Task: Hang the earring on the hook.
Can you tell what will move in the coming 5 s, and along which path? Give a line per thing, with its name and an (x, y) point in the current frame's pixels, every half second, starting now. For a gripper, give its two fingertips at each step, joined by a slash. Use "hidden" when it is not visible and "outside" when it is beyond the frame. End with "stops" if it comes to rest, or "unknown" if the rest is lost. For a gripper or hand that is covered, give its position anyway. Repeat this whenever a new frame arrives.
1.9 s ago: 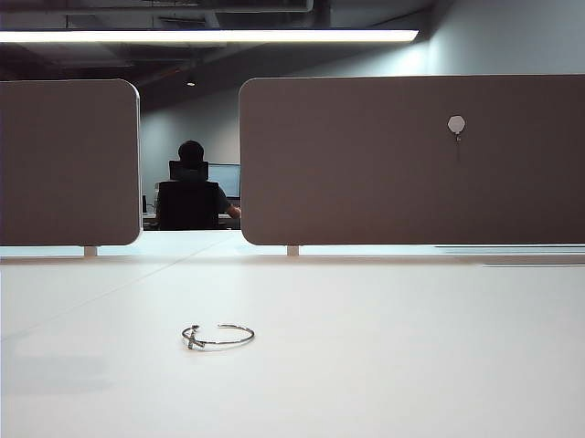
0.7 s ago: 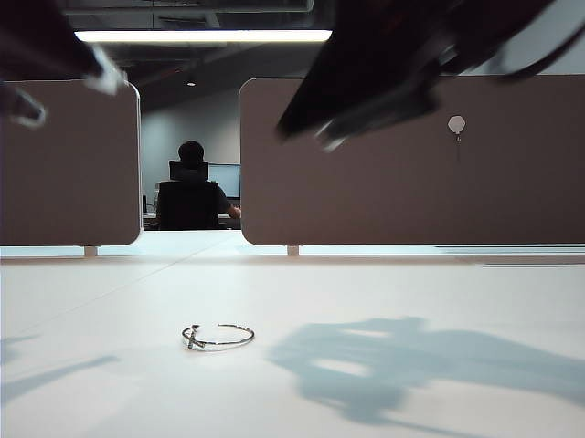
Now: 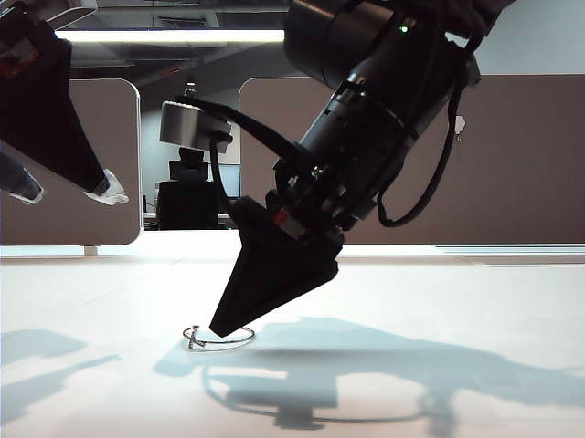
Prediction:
silver hoop earring: (218, 337) (211, 334) (207, 333) (208, 333) (214, 333) hidden hidden hidden hidden (455, 139) (460, 150)
robot's left gripper: (48, 190)/(111, 186) (45, 191)/(108, 189) (38, 194)/(100, 196) (36, 195)/(98, 198) (25, 202)/(87, 209) (25, 201)/(87, 208) (78, 129)/(143, 120) outside (223, 75)/(281, 62) (197, 86)/(253, 77) (192, 94)/(248, 85)
robot's right gripper: (216, 331)/(242, 297) (215, 359)/(233, 329) (194, 322)/(213, 294) (198, 353)/(215, 323) (210, 349)/(211, 348) (189, 254)/(191, 253) (262, 6)/(263, 6) (407, 9)/(408, 10) (438, 87)/(439, 88) (438, 134)/(439, 135) (446, 150)/(447, 150)

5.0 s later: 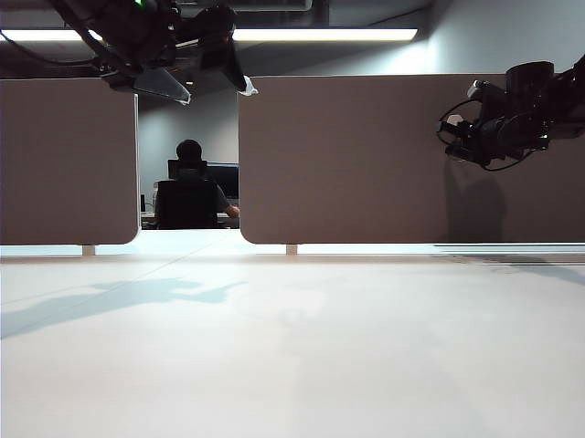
robot's left gripper: (192, 94)/(248, 85) (189, 100)/(245, 92) (189, 103)/(244, 95) (188, 106)/(244, 98) (188, 106)/(244, 98) (185, 102)/(241, 94) (177, 67)/(227, 57) outside outside outside outside
robot's right gripper: (446, 150)/(447, 150) (455, 148)/(456, 149) (455, 148)/(456, 149) (452, 148)/(461, 152) (449, 149)/(460, 153) (445, 159)/(455, 163) (457, 136)/(459, 136) (451, 8)/(452, 9) outside outside (546, 101)/(548, 102)

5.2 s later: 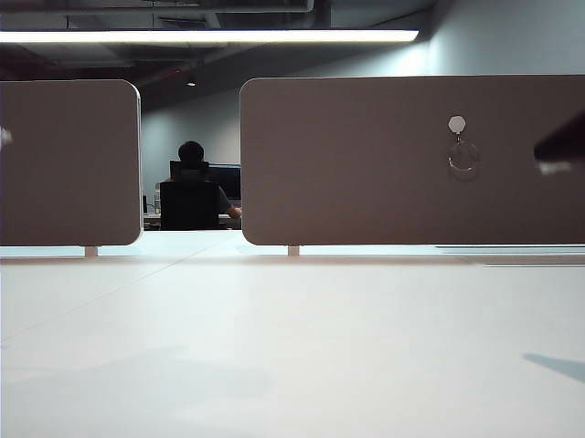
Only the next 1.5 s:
robot's right gripper: (544, 150)/(546, 151) (548, 229)/(550, 230) (547, 228)/(549, 229) outside

